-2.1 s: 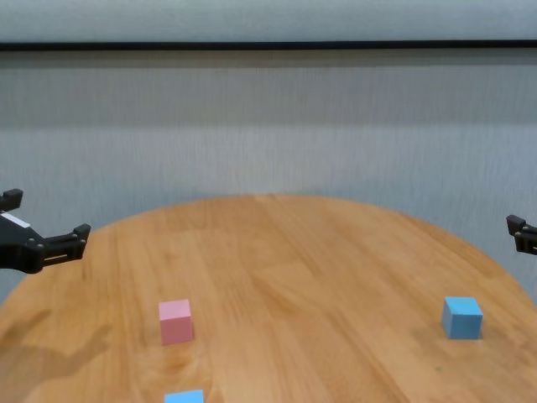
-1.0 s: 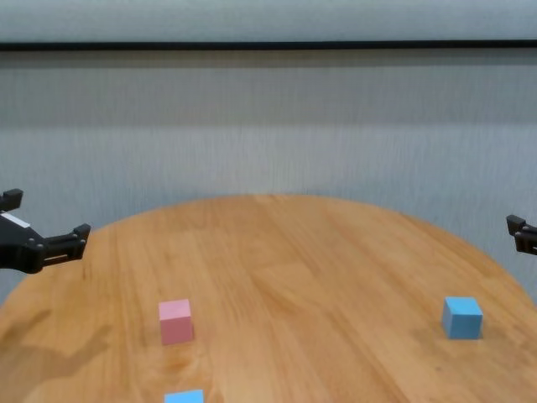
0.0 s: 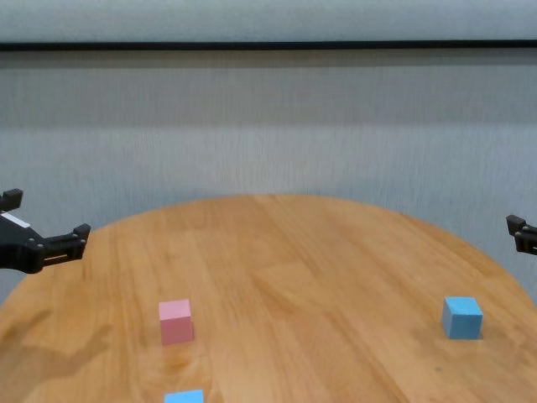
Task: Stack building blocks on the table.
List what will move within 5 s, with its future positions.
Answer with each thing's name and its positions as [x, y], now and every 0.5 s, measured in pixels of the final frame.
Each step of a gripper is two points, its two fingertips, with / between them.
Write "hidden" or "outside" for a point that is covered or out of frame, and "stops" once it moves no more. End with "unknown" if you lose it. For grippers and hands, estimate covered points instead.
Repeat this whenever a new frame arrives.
robot's left gripper: [25, 180]/[88, 215] [105, 170]/[162, 219] [205, 201]/[254, 265] [217, 234]/[259, 297] [202, 264]/[237, 329] [207, 307]/[235, 381] [210, 343]/outside [204, 355]/outside [205, 355]/outside [205, 357]/outside [203, 361]/outside

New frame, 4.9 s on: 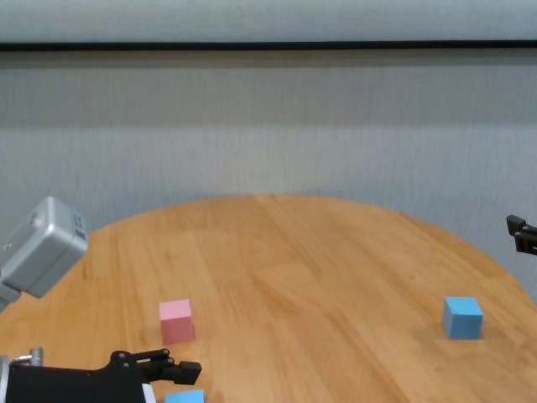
blue cube: [185, 401] [185, 401] [185, 401] [180, 401] [200, 311] [280, 269] [298, 284] [316, 299] [322, 304] [310, 294] [294, 288]
robot's left gripper: [203, 360]/outside [203, 364]/outside [205, 375]/outside [199, 359]/[212, 388] [222, 281]/[238, 302] [279, 242]/[296, 262] [306, 256]/[324, 275] [322, 276]/[340, 295] [319, 273]/[337, 291] [309, 265]/[326, 282] [296, 261]/[312, 277]

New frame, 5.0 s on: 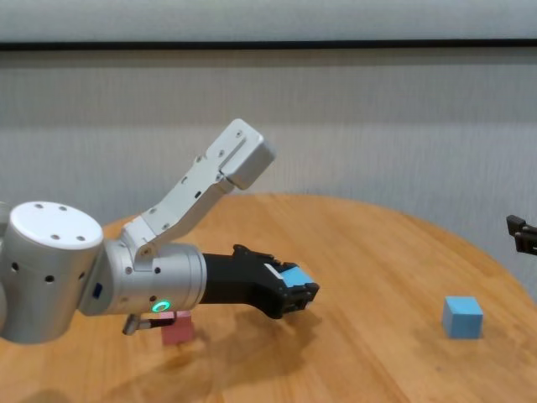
blue cube: [294, 288] [286, 293] [287, 300] [279, 301] stops
robot's left gripper: [296, 261]/[312, 277] [288, 268]/[304, 284] [285, 273]/[302, 290] [277, 257]/[302, 281] [252, 216]/[291, 249] [216, 187]/[261, 226] [197, 189]/[241, 231] stops
robot's right gripper: [506, 219]/outside [506, 219]/outside [506, 219]/outside [506, 219]/outside [506, 219]/outside [506, 219]/outside [503, 219]/outside [471, 226]/[533, 194] [448, 240]/[512, 212] [444, 256]/[511, 235] [434, 274]/[501, 259]

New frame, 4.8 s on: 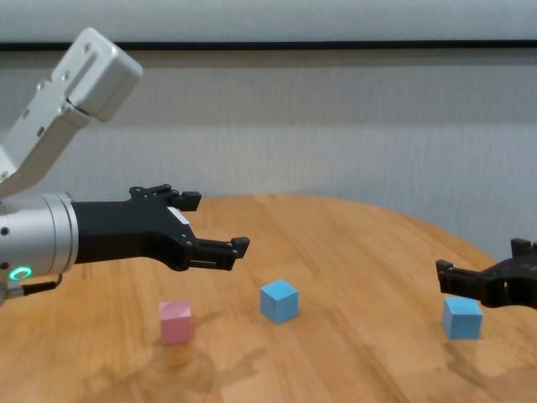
robot's right gripper: [438, 268]/[505, 250] [429, 282]/[497, 269] [426, 287]/[493, 276] [425, 288]/[491, 276] [422, 288]/[487, 271] [423, 293]/[488, 276] [419, 301]/[482, 284] [412, 306]/[474, 289] [410, 307]/[471, 290] [409, 310]/[469, 293] [410, 313]/[470, 295]

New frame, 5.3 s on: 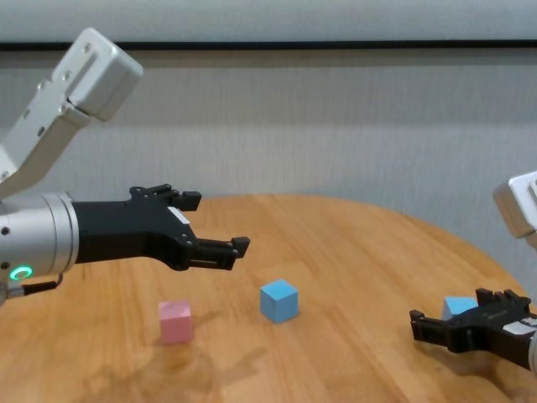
blue cube: [462, 318] [462, 318] [462, 317] [462, 315] [455, 290] [423, 251] [376, 239] [325, 245] [295, 252] [280, 256] [277, 266]
robot's left gripper: [198, 189]/[243, 230] [198, 189]/[243, 230] [198, 189]/[243, 230] [198, 189]/[243, 230] [198, 189]/[243, 230] [198, 189]/[243, 230] [198, 189]/[243, 230] [197, 189]/[241, 230] [186, 191]/[231, 232] [179, 192]/[223, 232] [177, 192]/[222, 232]
robot's right gripper: [410, 314]/[469, 296] [415, 313]/[467, 298] [427, 309]/[461, 300] [435, 307]/[458, 300] [424, 277]/[446, 270] [390, 233]/[412, 227] [342, 230]/[365, 224] [292, 240]/[314, 233] [266, 245]/[287, 237] [251, 251]/[272, 243] [250, 262]/[271, 254]

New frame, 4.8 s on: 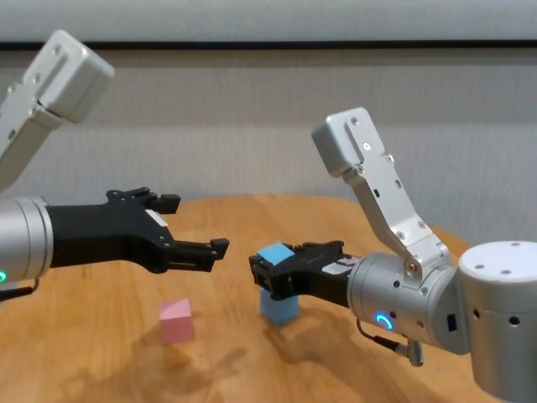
blue cube: [276, 264] [279, 270] [278, 270] [276, 269] [275, 271] [273, 273] [274, 278] stops
robot's right gripper: [250, 259]/[270, 251] [252, 265]/[272, 257] [251, 265]/[272, 256] [251, 265]/[271, 256] [250, 266]/[270, 257] [248, 269]/[269, 259] [244, 271]/[278, 257] [243, 248]/[293, 228] [271, 211]/[328, 192] [322, 209]/[380, 191] [345, 220]/[402, 201]

